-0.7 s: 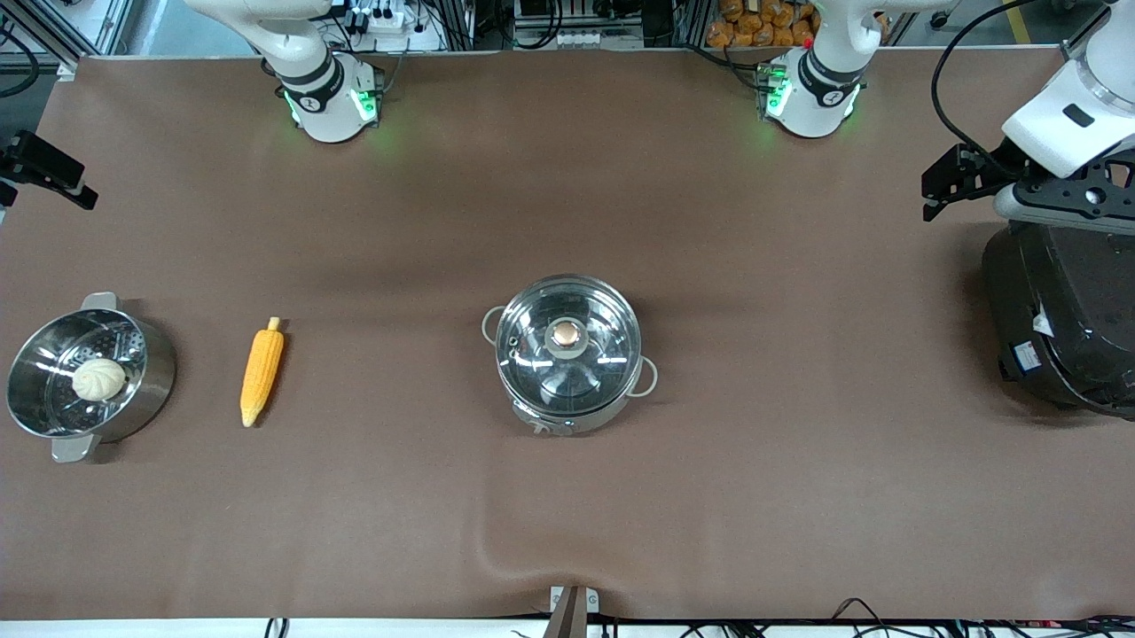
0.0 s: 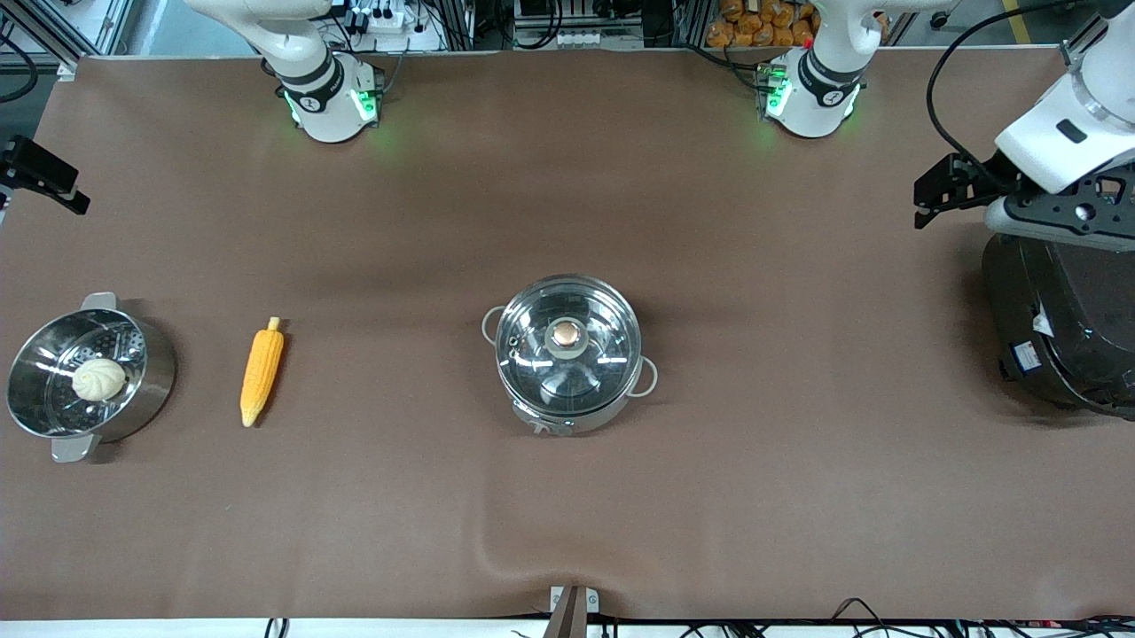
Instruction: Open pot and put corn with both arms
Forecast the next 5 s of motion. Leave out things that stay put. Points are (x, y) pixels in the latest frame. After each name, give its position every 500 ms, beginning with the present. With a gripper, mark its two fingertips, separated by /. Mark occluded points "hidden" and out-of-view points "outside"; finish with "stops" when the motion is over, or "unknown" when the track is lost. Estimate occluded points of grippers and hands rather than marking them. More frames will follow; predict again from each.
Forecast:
yellow corn cob: (261, 372) (261, 372) (261, 372) (261, 372) (257, 374) (251, 377) (258, 384) (311, 386) (439, 356) (517, 346) (558, 354)
glass pot lid with knob: (567, 344) (567, 344) (567, 344) (567, 344) (567, 344) (567, 344) (567, 344) (628, 370) (751, 407) (795, 413) (793, 406)
robot's left gripper: (920, 224)/(999, 237) (840, 270)/(911, 278) (653, 314)/(715, 314) (568, 336)/(625, 334) (541, 342)/(597, 343) (534, 338)/(588, 340) (548, 344)/(576, 343) (581, 356)/(612, 352) (770, 427)/(799, 414) (778, 418)/(805, 408) (792, 404)/(816, 396)
robot's right gripper: (7, 205)/(83, 208) (27, 232)/(101, 234) (134, 329)/(197, 328) (194, 338)/(244, 342) (230, 352)/(275, 356) (245, 359)/(271, 361) (244, 365)/(263, 365) (303, 373)/(322, 369) (427, 340)/(447, 339) (567, 327)/(586, 330) (554, 336)/(589, 342)

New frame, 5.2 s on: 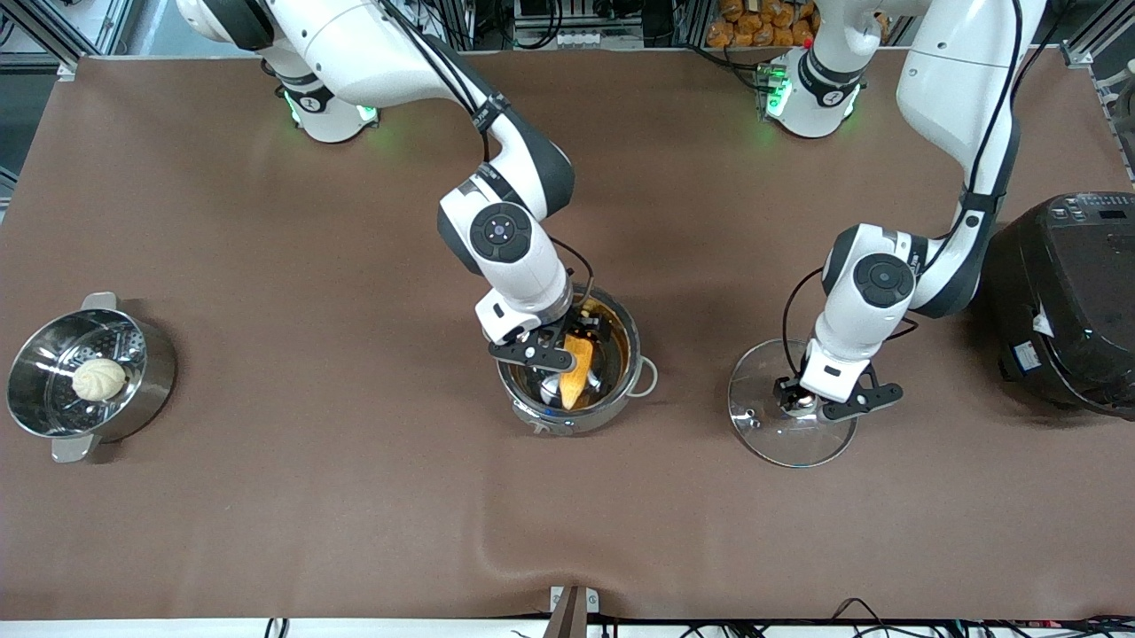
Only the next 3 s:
robot's left gripper: (790, 408)/(820, 398) (829, 416)/(881, 399) (901, 363)/(968, 351) (940, 249)/(1018, 250) (965, 181)/(1050, 191) (956, 188)/(1040, 198) (949, 196)/(1030, 202)
robot's right gripper: (543, 335)/(592, 343) (389, 350)/(445, 364) (168, 346)/(229, 353) (55, 270)/(128, 272) (39, 237)/(109, 242) stops

